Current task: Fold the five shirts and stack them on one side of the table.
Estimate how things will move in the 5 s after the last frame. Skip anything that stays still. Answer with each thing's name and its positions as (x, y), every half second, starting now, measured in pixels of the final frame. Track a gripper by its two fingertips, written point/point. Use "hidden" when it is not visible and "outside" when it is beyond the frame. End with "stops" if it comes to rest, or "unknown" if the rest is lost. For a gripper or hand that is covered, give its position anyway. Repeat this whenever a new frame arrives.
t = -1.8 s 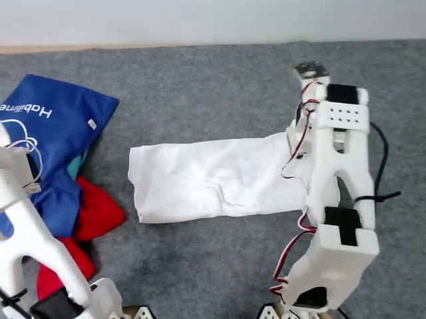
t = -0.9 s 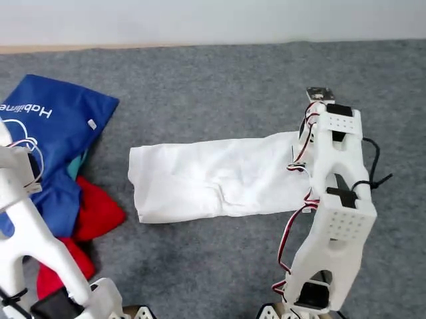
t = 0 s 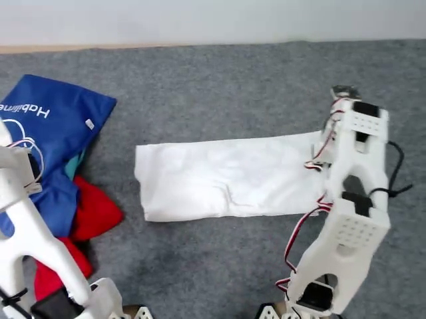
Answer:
white shirt: (245, 176) (279, 181) (276, 179) (252, 175) (237, 175) (233, 175) stops
left gripper: (12, 159)/(23, 159) (12, 159)/(23, 159) (12, 159)/(23, 159) (13, 163)/(24, 163) (21, 183)/(31, 182) (28, 198)/(38, 196) (30, 203)/(41, 201) stops
right gripper: (339, 166)/(345, 167) (374, 177)/(378, 179) (345, 159)/(350, 160) (275, 150)/(280, 149) (226, 153)/(231, 150) (209, 154)/(215, 150) (198, 152)/(207, 146) (194, 146)/(207, 137) (202, 142)/(216, 133) (208, 150)/(223, 141) (214, 159)/(230, 149)

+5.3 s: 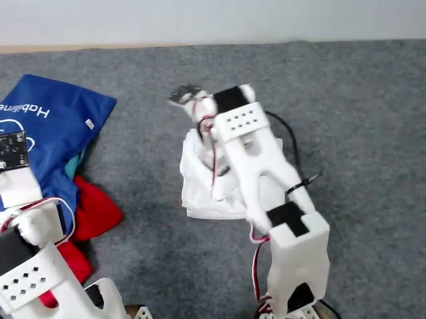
right gripper: (218, 163)/(234, 154) (214, 169)/(229, 159) (210, 174)/(224, 164) (206, 179)/(219, 169) (201, 182)/(212, 172) (195, 185)/(204, 176) (192, 194)/(201, 186) (208, 164)/(221, 156) (257, 160)/(275, 158) (260, 186)/(292, 189) (263, 191)/(292, 193)

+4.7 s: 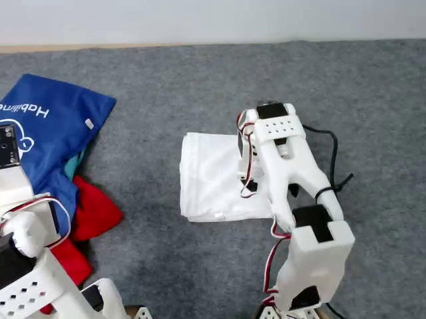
white shirt: (232, 177) (232, 177) (233, 177) (267, 177) (297, 165) (315, 161) stops
right gripper: (262, 187)/(296, 194) (264, 193)/(290, 192) (275, 192)/(282, 192) (322, 181)/(329, 182) (345, 158)/(355, 157) (364, 135)/(382, 136) (336, 137)/(355, 135) (294, 154)/(309, 146) (289, 156)/(304, 147) (301, 144)/(319, 143) (319, 148)/(346, 161)

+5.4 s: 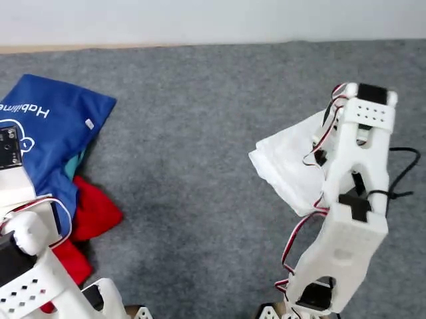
white shirt: (314, 161) (313, 161) (311, 160) (324, 165) (393, 186) (423, 209) (425, 219) stops
right gripper: (328, 163)/(359, 188) (329, 169)/(350, 183) (331, 174)/(341, 179) (352, 173)/(357, 177) outside outside outside outside outside outside outside

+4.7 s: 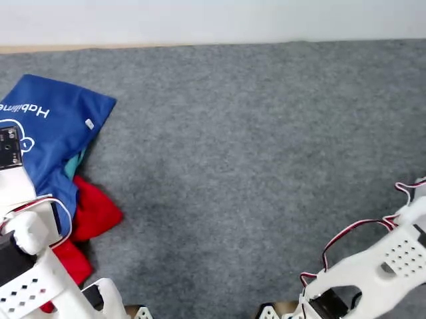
blue shirt with white logo: (38, 154) (38, 154) (38, 154) (38, 154) (38, 154) (38, 154) (38, 154) (38, 154) (47, 159) (70, 173) (75, 181)
teal shirt: (26, 185) (26, 185) (26, 185) (26, 185) (26, 185) (26, 185) (26, 185) (26, 185) (28, 182) (34, 174) (35, 173)
left gripper: (26, 201)/(37, 199) (26, 201)/(37, 199) (26, 201)/(37, 199) (29, 204)/(42, 203) (35, 210)/(56, 213) (51, 215)/(69, 220) (62, 214)/(69, 216) (58, 203)/(64, 205) (70, 186)/(75, 189) (110, 174)/(117, 178) (83, 194)/(99, 202)
right gripper: outside outside outside (383, 175)/(396, 178) (351, 204)/(362, 205) (350, 209)/(361, 209) (350, 209)/(361, 209) (350, 209)/(361, 209) (350, 209)/(361, 209) (350, 209)/(361, 209) (306, 197)/(316, 193)

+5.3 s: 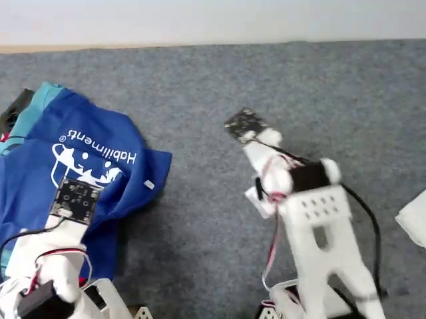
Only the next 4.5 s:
left gripper: (59, 221)/(74, 225) (54, 225)/(67, 228) (49, 229)/(61, 231) (48, 229)/(59, 231) (48, 229)/(59, 231) (49, 228)/(60, 230) (50, 226)/(62, 228) stops
right gripper: (266, 187)/(277, 179) (221, 171)/(234, 160) (175, 155)/(192, 141) (156, 160)/(173, 146) (149, 165)/(161, 155) (151, 161)/(158, 155) (156, 157)/(165, 146) (162, 152)/(173, 137) (149, 167)/(157, 149) (139, 170)/(142, 157)

